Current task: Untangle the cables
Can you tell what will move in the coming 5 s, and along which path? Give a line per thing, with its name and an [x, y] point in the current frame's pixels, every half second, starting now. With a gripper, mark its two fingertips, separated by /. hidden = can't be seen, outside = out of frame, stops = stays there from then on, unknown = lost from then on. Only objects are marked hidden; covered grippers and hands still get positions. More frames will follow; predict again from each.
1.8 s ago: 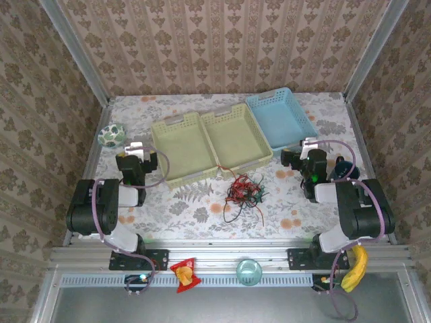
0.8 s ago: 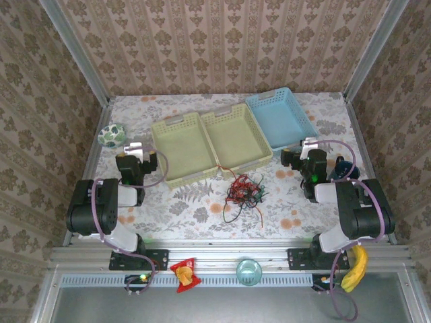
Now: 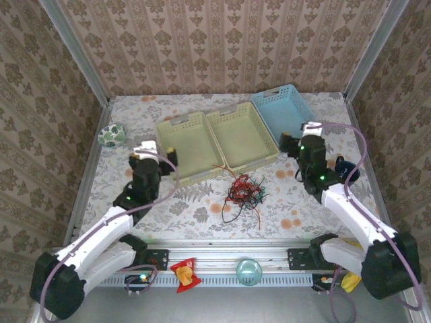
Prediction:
green cable: [256, 193] [256, 193] [256, 193] [258, 191] [272, 175] [277, 186] [275, 188] [275, 190] [275, 193] stops
green cable: [255, 194] [255, 194] [255, 194] [255, 193] [267, 179] [269, 187] [270, 188] [271, 190] [271, 193] stops
green cable: [255, 190] [255, 190] [255, 190] [256, 190] [264, 180] [264, 181] [265, 182] [265, 184] [265, 187] stops
black cable: [247, 193] [247, 193] [247, 193] [248, 193] [255, 186] [252, 186] [253, 188] [253, 190] [252, 193] [251, 195] [251, 196]
bundle of red cables: [242, 191] [242, 191] [242, 192] [242, 193] [243, 193] [234, 196] [236, 196] [236, 197] [235, 199] stops
robot's left gripper: [142, 151]/[168, 148] [212, 170]/[233, 181] [231, 177]/[247, 189] [239, 187]/[241, 188] [235, 189]/[235, 189] [222, 188]/[223, 188] [237, 163]/[252, 177] [266, 166]/[277, 181] [265, 177]/[272, 188] [267, 185]/[267, 185] [264, 183]/[264, 184]
robot's right gripper: [288, 134]/[310, 137] [259, 174]/[272, 173] [258, 188]/[265, 188] [264, 184]/[264, 184] [288, 171]/[288, 171] [295, 183]/[295, 183] [283, 177]/[292, 183] [286, 179]/[294, 185] [284, 187]/[292, 192] [284, 183]/[294, 188] [276, 187]/[280, 189]

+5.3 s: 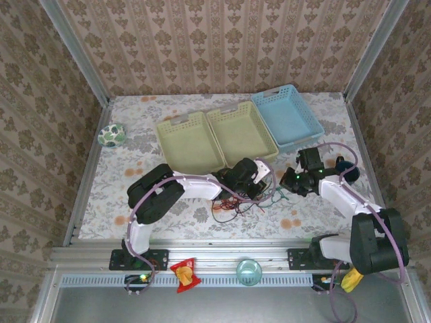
green cable: [275, 195] [286, 180] [286, 179] [286, 178] [288, 174] [288, 173] [283, 173] [286, 176] [291, 176] [278, 170] [269, 168]
green cable: [271, 196] [277, 186] [277, 185] [277, 184] [278, 180] [277, 177] [271, 174] [264, 174] [258, 173] [253, 173] [255, 174]
green cable: [265, 190] [261, 192] [261, 192] [262, 190] [263, 186] [263, 182] [260, 178] [255, 175] [250, 174] stops
black cable: [251, 196] [246, 199] [245, 198] [246, 197] [246, 197] [248, 194] [247, 193] [242, 191] [237, 190] stops
black cable: [232, 205] [231, 212] [232, 214] [235, 213] [235, 213] [236, 211] [242, 209] [239, 210] stops
bundle of red cables: [234, 202] [232, 206] [230, 207] [226, 203] [226, 203] [226, 203] [228, 201] [225, 202] stops
robot's left gripper: [263, 183]/[264, 184] [253, 187]/[253, 187] [243, 175]/[253, 185] [275, 159]/[284, 176] [277, 182]/[281, 191] [279, 179]/[279, 179] [276, 170]/[276, 170] [252, 171]/[252, 171] [238, 167]/[238, 167] [240, 165]/[240, 165] [245, 170]/[245, 170]
robot's right gripper: [282, 184]/[282, 184] [308, 166]/[308, 166] [302, 168]/[302, 168] [301, 170]/[301, 170] [300, 165]/[300, 165] [301, 167]/[301, 167] [298, 172]/[298, 172] [306, 179]/[306, 179] [319, 184]/[319, 184] [301, 164]/[301, 164] [296, 167]/[307, 177]

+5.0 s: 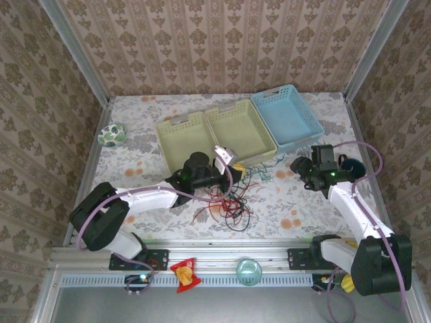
blue basket: [287, 118] [287, 118] [287, 118] [287, 117] [299, 117] [300, 116] [292, 106] [288, 115] stops
green cable: [269, 168] [263, 174] [259, 177] [260, 178] [277, 174] [283, 165] [271, 155] [268, 185] [264, 166] [243, 139] [234, 137]
green cable: [255, 174] [255, 179] [256, 183] [260, 184] [250, 178] [235, 176] stops
black cable: [238, 191] [239, 193] [239, 194] [239, 194] [235, 192] [229, 192] [231, 191] [236, 189] stops
black cable: [236, 211] [236, 213] [236, 214] [236, 214] [232, 215] [226, 214] stops
bundle of red cables: [224, 203] [224, 204] [224, 205] [224, 205] [222, 209] [216, 209] stops
robot's left gripper: [245, 170]/[245, 170] [249, 180]/[249, 180] [250, 183]/[250, 183] [250, 183]/[250, 183] [230, 188]/[230, 188] [214, 186]/[214, 186] [215, 185]/[215, 186] [224, 184]/[224, 184] [225, 183]/[225, 183] [230, 181]/[230, 181] [230, 179]/[230, 179]
robot's right gripper: [296, 167]/[307, 177] [269, 169]/[280, 177] [260, 175]/[268, 181] [264, 178]/[264, 178] [292, 165]/[292, 165] [291, 159]/[291, 159] [278, 144]/[278, 144] [273, 178]/[273, 178] [280, 155]/[280, 155] [240, 130]/[240, 130] [245, 132]/[257, 135]

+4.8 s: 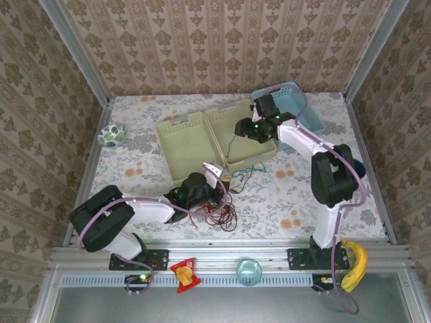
green cable: [237, 175] [237, 175] [239, 174] [247, 166] [256, 151] [240, 135] [237, 141] [237, 142] [239, 143] [238, 142] [236, 140]
robot's left gripper: [230, 180]/[230, 180] [232, 177]/[232, 177] [239, 174]/[239, 174] [232, 173]/[241, 180] [220, 174]/[230, 181] [214, 169]/[227, 176] [214, 171]/[227, 178] [218, 172]/[230, 180] [217, 170]/[230, 177] stops
robot's right gripper: [238, 132]/[249, 134] [243, 158]/[254, 161] [240, 162]/[245, 165] [250, 152]/[250, 152] [261, 142]/[261, 142] [255, 110]/[255, 110] [244, 122]/[254, 128] [253, 121]/[264, 127] [247, 131]/[250, 134] [243, 129]/[243, 129] [235, 141]/[235, 141]

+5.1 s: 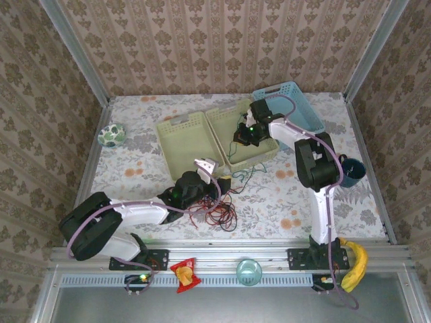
green cable: [249, 172] [249, 172] [249, 172] [249, 172] [249, 172] [251, 172] [265, 157] [257, 145] [235, 145] stops
black cable: [236, 189] [236, 189] [236, 189] [236, 189] [237, 189] [240, 188] [241, 188] [242, 188] [242, 188] [253, 178] [264, 167]
robot's left gripper: [216, 170]/[230, 176] [217, 169]/[230, 176] [222, 174]/[234, 183] [228, 181]/[238, 190] [232, 187]/[241, 195] [234, 186]/[242, 194] [234, 188]/[241, 196] [229, 178]/[239, 186] [218, 167]/[230, 174] [228, 177]/[239, 185] [232, 181]/[242, 190]
robot's right gripper: [234, 141]/[234, 141] [235, 132]/[244, 136] [253, 164]/[262, 169] [255, 164]/[262, 171] [258, 172]/[264, 179] [264, 175]/[264, 175] [285, 158]/[285, 158] [265, 135]/[265, 135] [251, 134]/[258, 141] [260, 177]/[266, 181] [264, 173]/[264, 173]

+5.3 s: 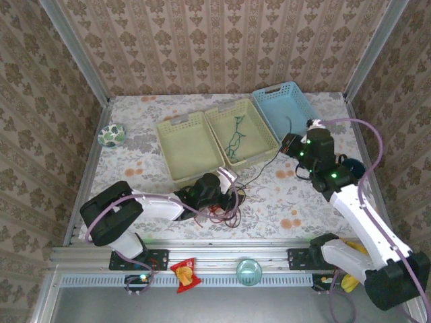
black cable: [270, 160] [293, 122] [290, 100] [265, 96] [259, 74] [273, 108] [277, 118] [281, 126] stops
black cable: [232, 207] [239, 197] stops
bundle of red cables: [220, 209] [226, 203] stops
robot's left gripper: [232, 184]/[242, 194] [232, 187]/[242, 196] [231, 188]/[241, 197] [231, 188]/[241, 197] [231, 188]/[241, 197] [231, 188]/[242, 197] [231, 188]/[242, 197] [231, 181]/[242, 191] [225, 178]/[236, 187] [225, 181]/[236, 189] [230, 187]/[240, 196]
robot's right gripper: [286, 137]/[286, 137] [316, 100]/[316, 100] [312, 73]/[312, 73] [276, 61]/[276, 61] [271, 44]/[271, 44] [282, 80]/[282, 80] [288, 120]/[299, 123] [289, 108]/[304, 114] [256, 148]/[270, 150] [247, 189]/[256, 189] [252, 207]/[257, 206]

